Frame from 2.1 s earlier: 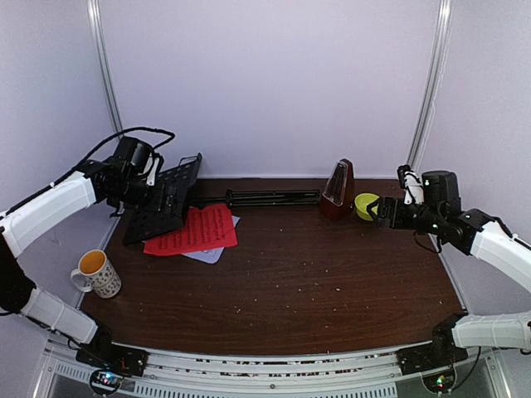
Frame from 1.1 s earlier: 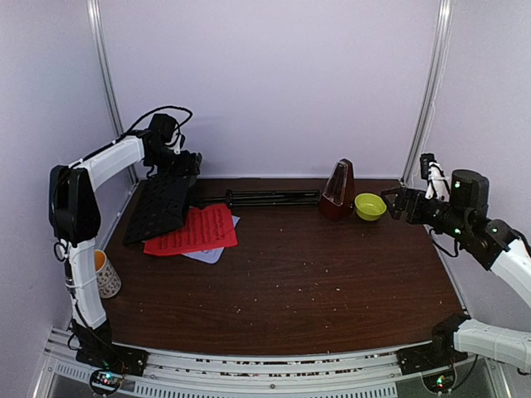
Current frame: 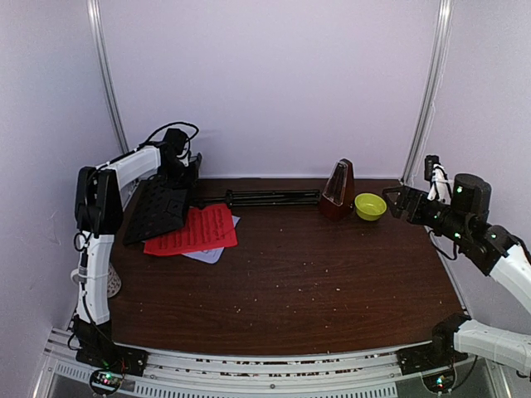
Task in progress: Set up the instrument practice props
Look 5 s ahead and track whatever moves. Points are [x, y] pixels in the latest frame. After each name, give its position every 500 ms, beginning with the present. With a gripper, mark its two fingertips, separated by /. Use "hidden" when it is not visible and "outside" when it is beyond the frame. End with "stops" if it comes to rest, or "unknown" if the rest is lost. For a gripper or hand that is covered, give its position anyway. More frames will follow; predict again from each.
black music stand: [207, 200] [203, 195] [191, 175] [204, 136] [226, 116] [260, 127] [289, 141] [294, 141] [293, 142] [291, 148] [296, 155]
robot's left gripper: [195, 188]/[196, 187] [191, 184]/[192, 184] [184, 161]/[184, 161] [200, 122]/[201, 122] [225, 115]/[225, 115] [235, 133]/[235, 133] [260, 150]/[260, 151] [263, 152]/[263, 152] [263, 152]/[263, 152] [263, 149]/[264, 151] [182, 50]/[208, 88]
robot's right gripper: [384, 192]/[408, 197] [386, 190]/[410, 195] [398, 185]/[421, 191] [400, 174]/[424, 179] [373, 183]/[393, 184] [347, 165]/[357, 166] [314, 144]/[313, 148] [289, 155]/[286, 158] [275, 158]/[275, 160] [273, 160]/[273, 161] [283, 155]/[285, 157]

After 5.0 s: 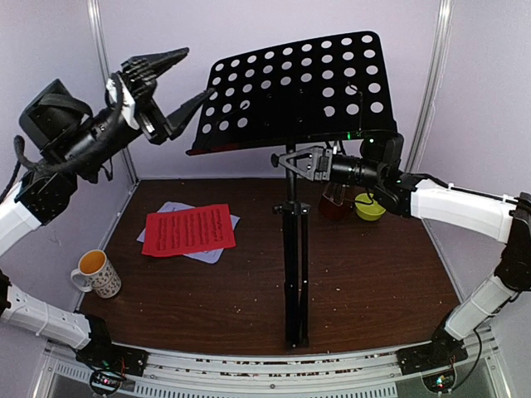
black music stand: [295, 158] [323, 125] [340, 121] [357, 120] [358, 122] [366, 125] [371, 125] [365, 117] [353, 122] [341, 122] [328, 123]
robot's left gripper: [189, 52]/[214, 90] [172, 121]/[199, 150] [224, 201]/[243, 216] [281, 210]/[301, 224] [295, 213]/[316, 225] [294, 208]/[314, 216] [302, 209]/[311, 214] [309, 213]/[313, 216] [299, 220]/[303, 223] [287, 222]/[292, 228] [280, 223]/[295, 242]
robot's right gripper: [282, 157]/[283, 158] [306, 125]/[308, 125] [324, 121]/[330, 122] [333, 130]/[340, 131] [333, 131]/[341, 133] [340, 131]/[348, 133] [342, 131]/[350, 134] [338, 122]/[347, 123] [329, 126]/[338, 125] [313, 129]/[322, 128] [304, 127]/[312, 126]

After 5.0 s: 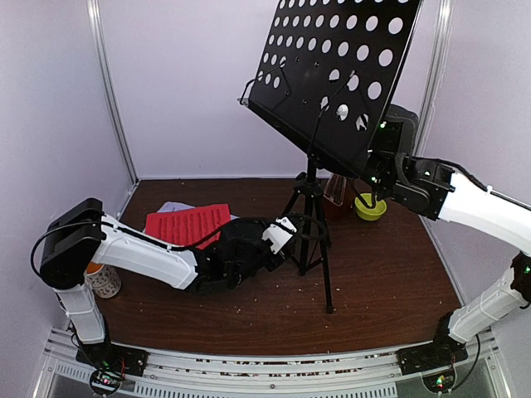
black music stand: [327, 123] [324, 121] [314, 116] [302, 112] [304, 115] [314, 124] [320, 129] stops
robot's left gripper: [280, 222]/[295, 241] [284, 217]/[290, 223] [277, 209]/[282, 214] [267, 215]/[272, 220] [266, 211]/[271, 216] [270, 216]/[275, 222] [272, 217]/[276, 222] [266, 223]/[277, 237] [244, 241]/[258, 262] [249, 250]/[259, 266] [258, 249]/[262, 255]
robot's right gripper: [303, 127]/[312, 126] [302, 127]/[310, 125] [294, 114]/[302, 112] [285, 120]/[293, 118] [281, 119]/[288, 117] [291, 114]/[303, 111] [296, 157]/[317, 150] [326, 201]/[349, 192] [325, 242]/[347, 230] [313, 269]/[331, 256] [312, 270]/[321, 263]

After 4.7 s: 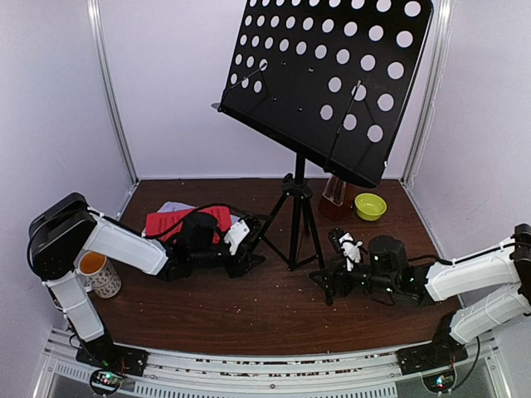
black music stand: [319, 129] [318, 127] [304, 126] [293, 126] [269, 112] [268, 110] [275, 109] [279, 105] [278, 112] [277, 118] [277, 119]
robot's left gripper: [256, 247]/[264, 260] [259, 252]/[261, 254] [250, 258]/[251, 261] [237, 269]/[238, 272] [221, 256]/[224, 259] [224, 261]/[226, 264] [230, 260]/[233, 263] [243, 264]/[246, 266] [245, 272]/[249, 275] [240, 294]/[247, 301] [173, 248]/[193, 252]
robot's right gripper: [310, 275]/[325, 263] [315, 269]/[320, 265] [320, 273]/[323, 271] [325, 281]/[328, 278] [306, 254]/[309, 252] [317, 260]/[319, 257] [315, 250]/[318, 247] [324, 241]/[337, 234] [325, 242]/[342, 234] [327, 237]/[349, 228] [334, 229]/[356, 221]

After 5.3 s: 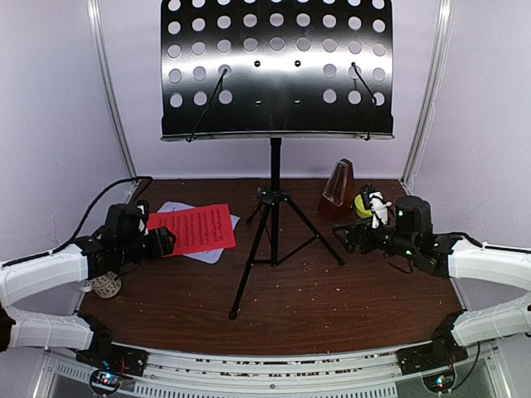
red sheet music: [189, 230] [189, 230] [189, 230] [189, 231] [182, 224] [166, 218] [158, 238] [172, 270] [231, 277] [262, 259] [273, 232]
robot's left gripper: [155, 244]/[175, 239] [149, 261]/[165, 247] [149, 259]/[161, 245] [157, 248]/[159, 245] [145, 226]/[145, 226] [136, 201]/[136, 201] [140, 222]/[140, 222] [144, 262]/[144, 263] [199, 271]/[199, 271] [201, 241]/[201, 241] [205, 217]/[205, 217]
robot's right gripper: [334, 229]/[356, 223] [335, 229]/[357, 224] [336, 227]/[357, 222] [338, 227]/[359, 222] [339, 222]/[361, 217] [336, 213]/[356, 206] [329, 214]/[346, 204] [314, 223]/[328, 203] [306, 247]/[312, 217] [319, 238]/[320, 210] [331, 210]/[331, 210]

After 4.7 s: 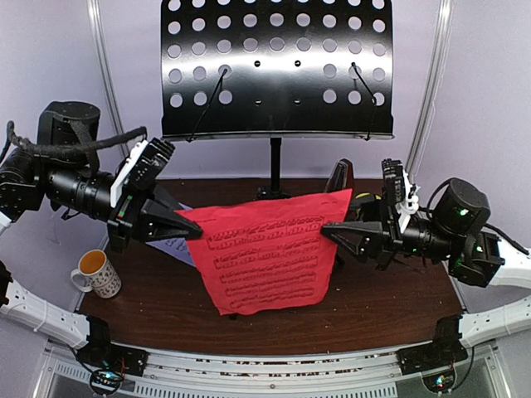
red sheet music: [265, 251] [276, 225] [280, 228] [295, 202] [343, 103] [322, 78] [320, 63] [318, 58] [317, 55] [309, 56] [275, 50]
robot's left gripper: [201, 231]/[201, 232] [208, 203]/[208, 203] [207, 210]/[207, 210] [219, 183]/[219, 196] [175, 101]/[187, 117] [196, 75]/[217, 85] [209, 88]/[227, 94] [213, 90]/[214, 90] [205, 90]/[207, 90] [211, 90]/[212, 90] [215, 91]/[216, 92]
robot's right gripper: [323, 226]/[324, 210] [343, 201]/[344, 196] [332, 219]/[336, 197] [348, 186]/[348, 186] [414, 83]/[414, 83] [384, 34]/[384, 34] [390, 18]/[390, 18] [383, 19]/[383, 19] [386, 18]/[386, 18] [367, 19]/[368, 19] [338, 5]/[338, 5]

